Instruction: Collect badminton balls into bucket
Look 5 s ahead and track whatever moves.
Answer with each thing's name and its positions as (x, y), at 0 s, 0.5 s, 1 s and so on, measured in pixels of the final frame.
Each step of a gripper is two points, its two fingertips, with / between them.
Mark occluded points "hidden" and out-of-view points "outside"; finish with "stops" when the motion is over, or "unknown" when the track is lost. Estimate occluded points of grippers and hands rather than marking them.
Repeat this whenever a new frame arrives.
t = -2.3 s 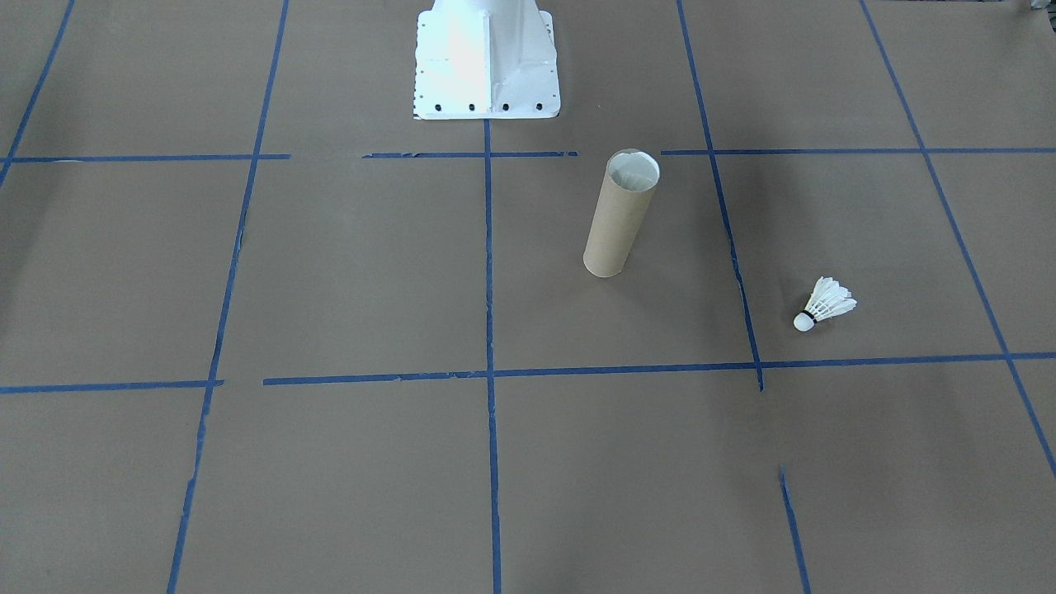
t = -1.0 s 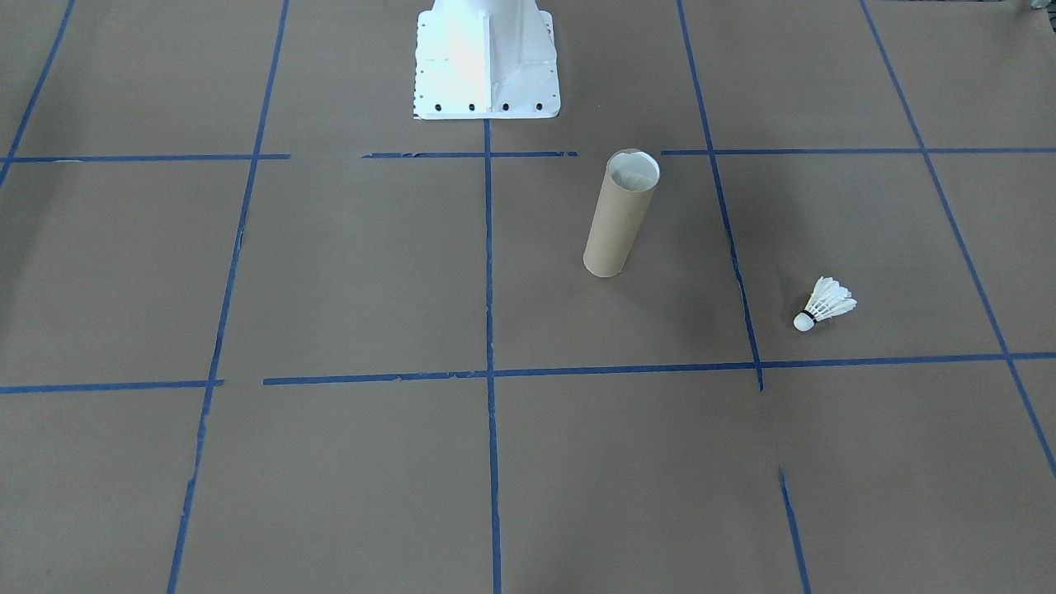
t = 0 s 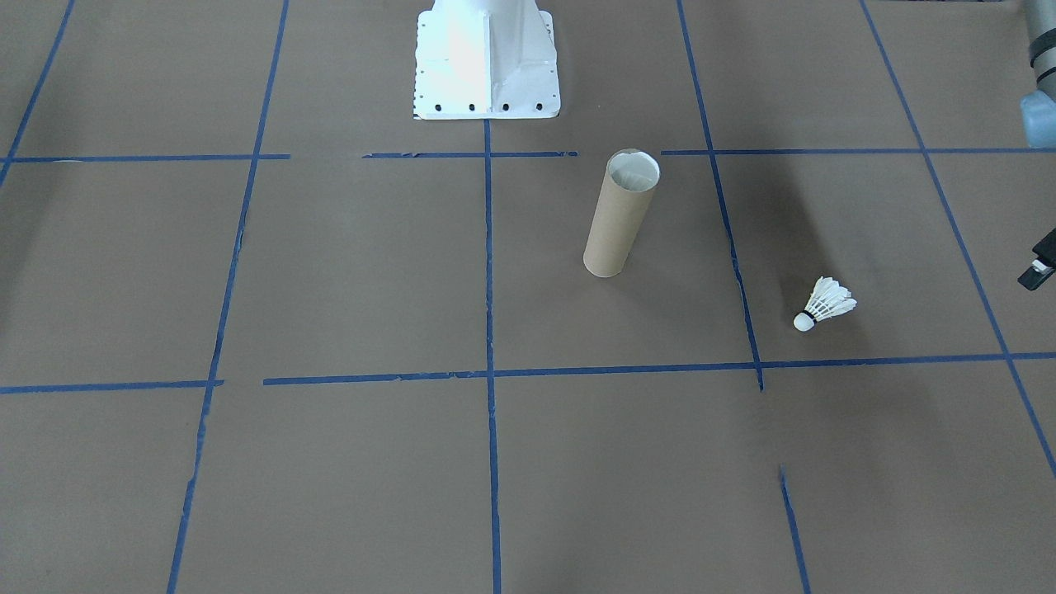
white shuttlecock: (827, 304) (827, 304) (827, 304) (827, 304) (827, 304) (826, 303) (824, 302) (823, 302) (821, 300) (816, 286) (812, 272)
black gripper: (1023, 279)/(1031, 287) (925, 277)/(941, 285) (873, 279)/(890, 287) (854, 285)/(866, 291) (834, 291)/(842, 296) (828, 291)/(835, 296) (826, 290)/(833, 295) (825, 288)/(831, 293) (823, 285)/(829, 290) (820, 267)/(826, 272) (817, 250)/(823, 255)

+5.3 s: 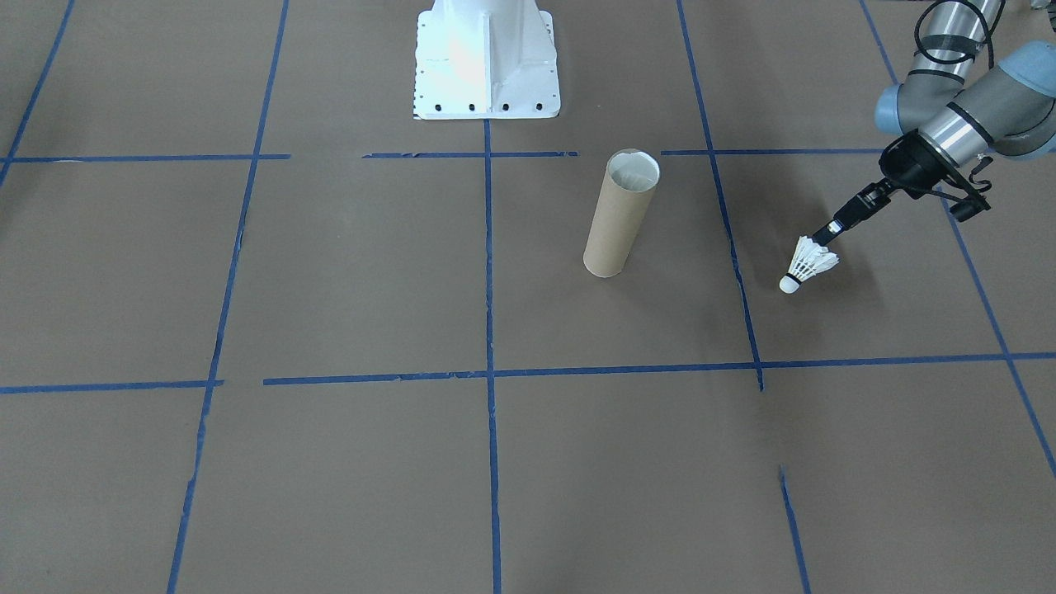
white shuttlecock: (808, 262) (804, 248) (794, 223) (775, 175) (749, 137) (714, 122) (681, 129) (663, 142) (650, 156) (636, 171) (632, 175)
black gripper: (815, 238)/(820, 243) (811, 222)/(816, 228) (802, 195)/(807, 202) (782, 143)/(788, 150) (751, 102)/(759, 108) (708, 86)/(716, 92) (668, 96)/(677, 101) (650, 113)/(658, 116) (640, 123)/(649, 126) (631, 132)/(640, 136) (627, 143)/(666, 137)

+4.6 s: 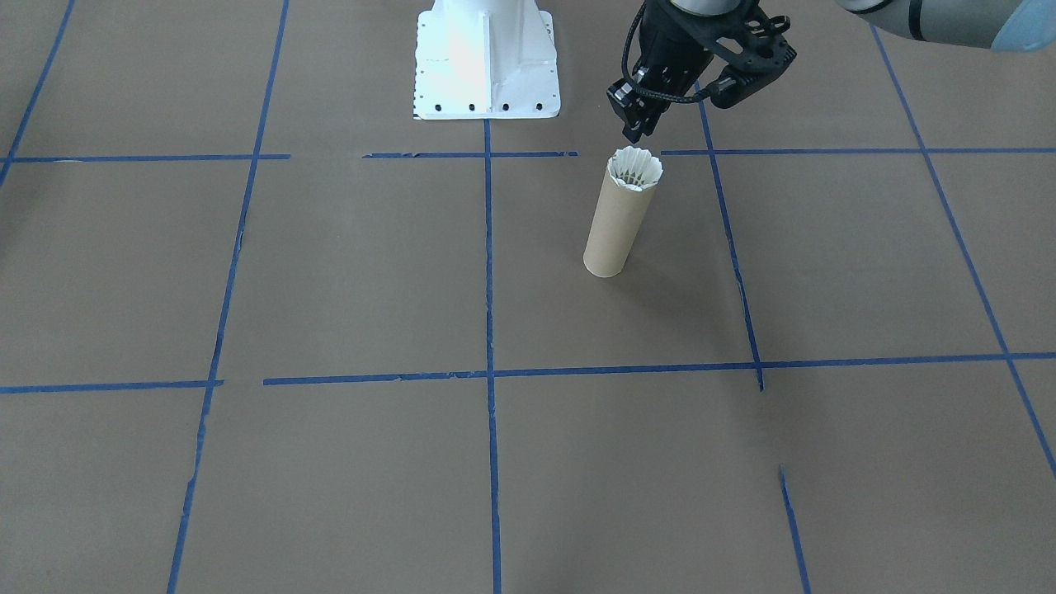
black gripper: (629, 135)/(637, 139) (626, 146)/(678, 136) outside outside outside outside outside outside outside outside outside

